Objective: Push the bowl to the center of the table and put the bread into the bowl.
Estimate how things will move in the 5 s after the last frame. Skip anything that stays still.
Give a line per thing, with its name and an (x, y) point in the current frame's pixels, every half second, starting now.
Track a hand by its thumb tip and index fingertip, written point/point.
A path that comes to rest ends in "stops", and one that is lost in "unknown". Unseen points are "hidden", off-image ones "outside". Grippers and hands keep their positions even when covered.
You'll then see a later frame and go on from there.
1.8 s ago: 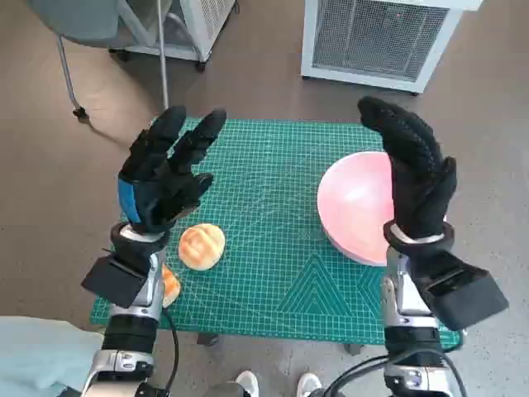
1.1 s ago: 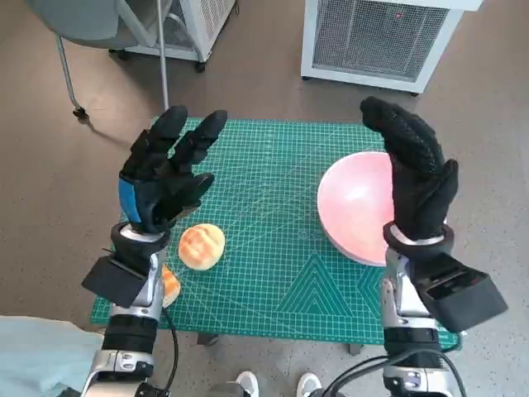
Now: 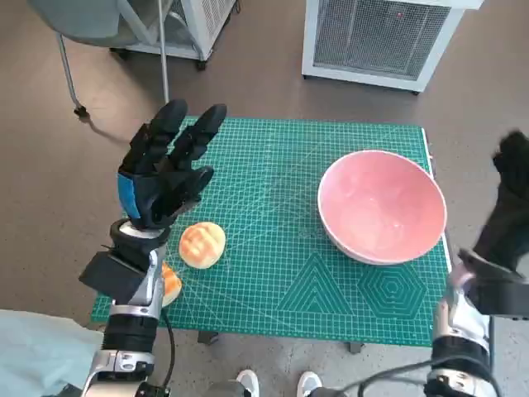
pink bowl: (382, 208) (377, 208) (354, 208) (329, 209) (310, 210) (303, 210) stops
left: (210, 171)/(222, 108) (215, 172)/(227, 110) (215, 172)/(228, 111) (209, 175)/(221, 115) (203, 178)/(214, 117) (187, 184)/(196, 123) (143, 210)/(158, 154) (123, 239)/(146, 187) (127, 262)/(158, 212) (132, 285)/(170, 237) (136, 293)/(180, 250)
right: (527, 180)/(514, 134) (511, 194)/(480, 162) (470, 188)/(433, 168) (432, 170)/(395, 156) (409, 154)/(372, 144) (425, 139)/(380, 122) (459, 147)/(395, 104) (468, 156)/(394, 100) (464, 157)/(388, 100) (460, 157)/(381, 100) (465, 158)/(384, 100)

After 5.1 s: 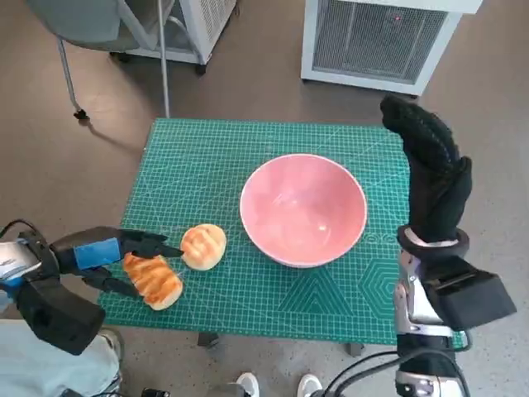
long striped bread: (150, 276) (154, 277) (155, 281) (154, 248) (192, 219) (255, 200) (304, 189) (302, 201) (294, 215) (297, 219) (303, 220)
left: (137, 294)/(182, 252) (145, 296)/(188, 254) (147, 297)/(183, 270) (144, 267)/(176, 238) (180, 240)/(214, 210) (242, 221)/(280, 194) (292, 208)/(334, 186) (292, 221)/(336, 194) (274, 241)/(332, 181) (230, 257)/(287, 180) (180, 272)/(231, 182)
right: (466, 159)/(385, 100) (465, 164)/(385, 105) (467, 164)/(387, 106) (466, 163)/(386, 106) (467, 164)/(387, 107) (469, 166)/(388, 108) (472, 170)/(390, 110) (477, 181)/(394, 118) (476, 185)/(393, 120) (472, 182)/(388, 119) (467, 177)/(383, 118)

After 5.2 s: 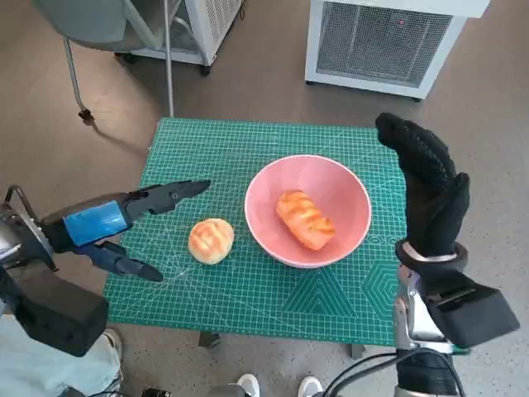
round bread bun: (207, 241) (207, 241) (207, 241) (207, 241) (207, 247) (207, 253) (207, 260) (203, 234) (198, 200) (237, 178) (284, 173)
left: (160, 278)/(209, 183) (171, 283)/(216, 186) (184, 276)/(223, 186) (192, 267)/(226, 190) (195, 267)/(226, 206) (198, 269)/(227, 225) (200, 272)/(228, 244) (195, 247)/(219, 223) (187, 216)/(208, 191) (223, 198)/(245, 176) (268, 193)/(293, 173)

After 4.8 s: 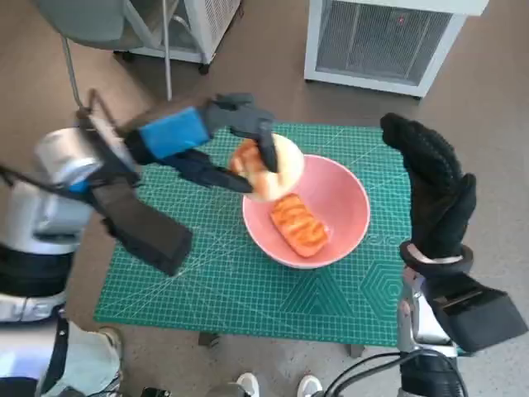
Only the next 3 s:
round bread bun: (267, 167) (308, 182) (327, 191) (328, 197) (329, 201) stops
left: (250, 189)/(274, 170) (295, 199)/(323, 176) (303, 194)/(345, 141) (286, 184)/(321, 110) (257, 166)/(285, 73) (207, 151)/(226, 56) (196, 152)/(213, 57)
right: (469, 175)/(386, 117) (477, 178)/(391, 117) (483, 180)/(396, 118) (487, 175)/(398, 111) (494, 163)/(400, 96) (499, 130)/(393, 59) (489, 114)/(384, 47)

